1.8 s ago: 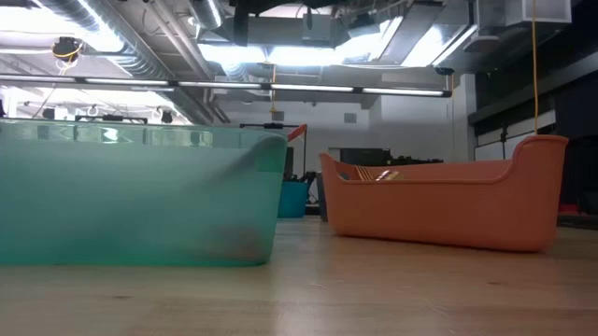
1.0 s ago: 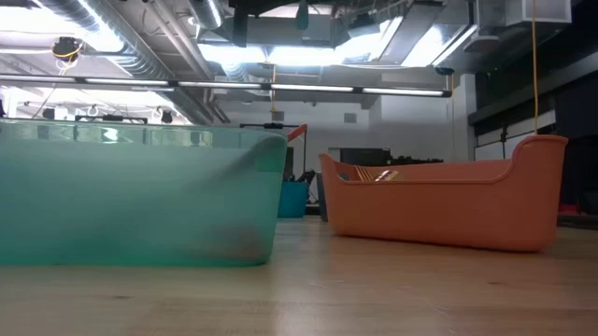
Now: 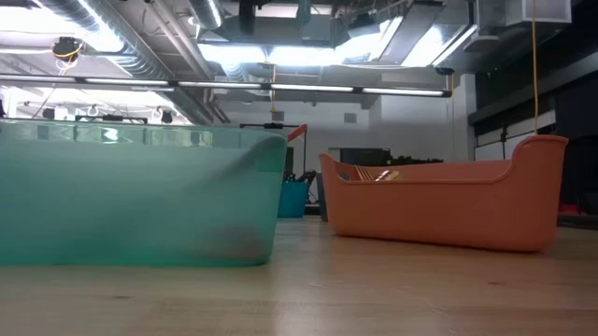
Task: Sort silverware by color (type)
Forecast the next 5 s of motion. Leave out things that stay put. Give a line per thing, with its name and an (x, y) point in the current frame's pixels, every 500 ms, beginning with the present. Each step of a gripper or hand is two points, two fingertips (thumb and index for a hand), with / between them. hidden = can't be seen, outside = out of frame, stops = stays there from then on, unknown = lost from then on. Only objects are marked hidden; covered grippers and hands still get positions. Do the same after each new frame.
teal-handled fork: (305, 0) hidden hidden hidden hidden hidden hidden (332, 26) (367, 92) (387, 143) hidden
robot's left gripper: outside outside outside outside outside outside outside outside (302, 5)/outside (300, 15)/(302, 11) (300, 16)/(302, 11)
robot's right gripper: outside outside outside outside outside outside outside outside (359, 90)/(359, 90) (384, 148)/(384, 148) (381, 180)/(381, 180)

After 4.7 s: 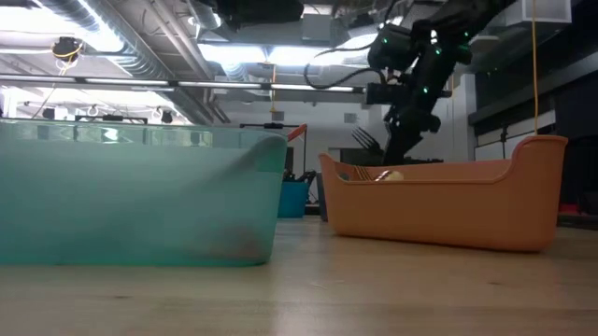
robot's right gripper: (383, 164)/(383, 164) (378, 188)/(378, 188) (370, 197)/(370, 197) (370, 198)/(370, 196) (372, 200)/(371, 198) (373, 199)/(372, 197) (371, 175)/(370, 172) (409, 137)/(410, 134) (460, 150)/(464, 150) (476, 184)/(481, 184) (474, 206)/(479, 206)

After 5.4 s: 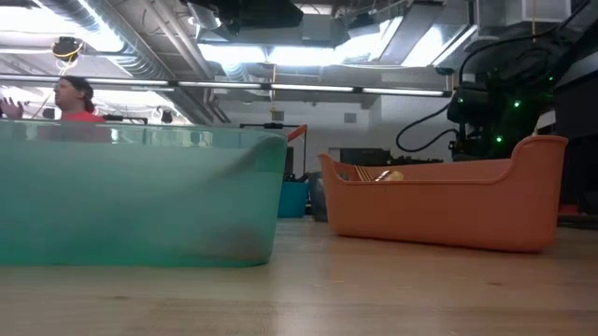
pink-handled fork: hidden hidden hidden hidden hidden hidden hidden (354, 90) (311, 39) (296, 45) (293, 44)
human hand: (20, 102)/(11, 97) (32, 95)/(23, 92) (44, 89)/(36, 87) (55, 102)/(49, 100) outside outside outside outside outside outside outside
robot's left gripper: (299, 21)/(301, 17) (299, 21)/(301, 17) (299, 21)/(301, 17) (299, 21)/(301, 17) (299, 21)/(301, 17) (299, 21)/(301, 17) (299, 21)/(301, 17) (298, 36)/(301, 31) (295, 48)/(299, 44) (288, 55)/(293, 52) (283, 58)/(288, 55)
robot's right gripper: (475, 214)/(480, 214) (473, 213)/(478, 214) (479, 222)/(483, 222) (481, 228)/(486, 228) (484, 229)/(484, 229) (459, 204)/(459, 204) (410, 143)/(410, 143) (350, 88)/(350, 88) (312, 33)/(312, 33) (291, 40)/(292, 40) (294, 40)/(294, 41)

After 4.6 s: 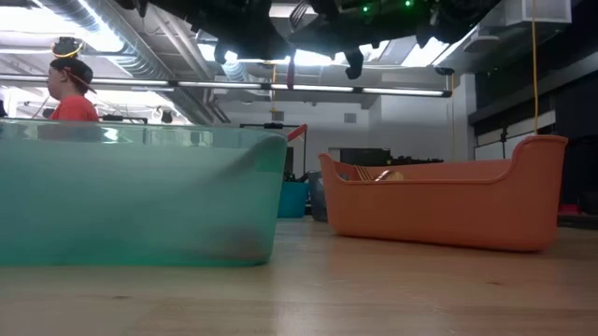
pink-handled fork: (293, 46) (293, 44) (293, 42) (290, 41) (287, 40) (285, 39) (284, 39) (284, 39) (277, 59) (258, 104) hidden
robot's left gripper: (287, 56)/(292, 53) (283, 58)/(288, 55) (283, 57)/(289, 54) (286, 56)/(291, 51) (286, 55)/(291, 51) (285, 56)/(290, 52) (286, 56)/(288, 54) (286, 56)/(288, 55) (279, 71)/(281, 70) (249, 121)/(251, 121) (231, 154)/(232, 155)
robot's right gripper: (292, 41)/(292, 41) (293, 39)/(294, 39) (292, 35)/(292, 35) (291, 35)/(291, 35) (289, 23)/(289, 23) (287, 22)/(287, 22) (287, 23)/(287, 23) (285, 21)/(288, 28) (304, 41)/(311, 49) (334, 80)/(341, 83) (334, 80)/(340, 83)

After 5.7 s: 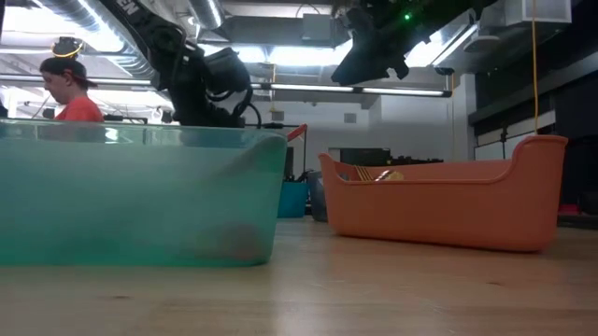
robot's left gripper: (214, 167)/(213, 169) (218, 174)/(216, 177) (218, 174)/(216, 177) (220, 172)/(217, 178) (243, 162)/(242, 167) (250, 168)/(249, 172) (247, 170)/(248, 173) (247, 169)/(248, 173) (244, 165)/(246, 172) (246, 117)/(250, 122) (202, 115)/(204, 119)
robot's right gripper: (334, 80)/(340, 83) (334, 80)/(340, 83) (334, 80)/(340, 83) (334, 80)/(340, 83) (336, 83)/(342, 86) (336, 84)/(342, 87) (336, 84)/(342, 87) (336, 83)/(342, 87) (336, 83)/(342, 87) (336, 84)/(342, 87) (347, 42)/(351, 50)

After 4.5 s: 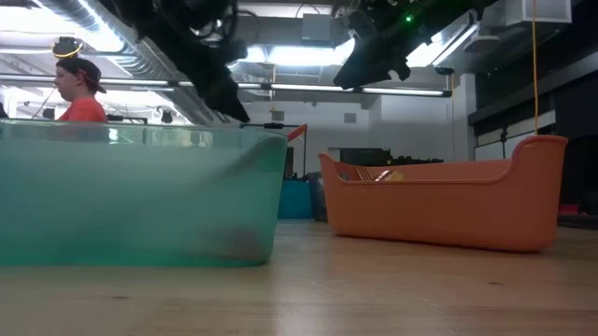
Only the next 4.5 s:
robot's left gripper: (246, 117)/(250, 122) (202, 115)/(204, 119) (165, 165)/(164, 169) (156, 195)/(154, 201) (156, 195)/(155, 201) (157, 197)/(155, 202) (155, 207)/(153, 213) (154, 212)/(152, 217) (150, 214)/(148, 218) (149, 216)/(148, 218)
robot's right gripper: (336, 84)/(342, 87) (347, 42)/(351, 50) outside/(423, 8) (437, 26)/(434, 35) (445, 44)/(441, 54) (449, 66)/(444, 76) (449, 71)/(445, 80) (445, 105)/(443, 112) stops

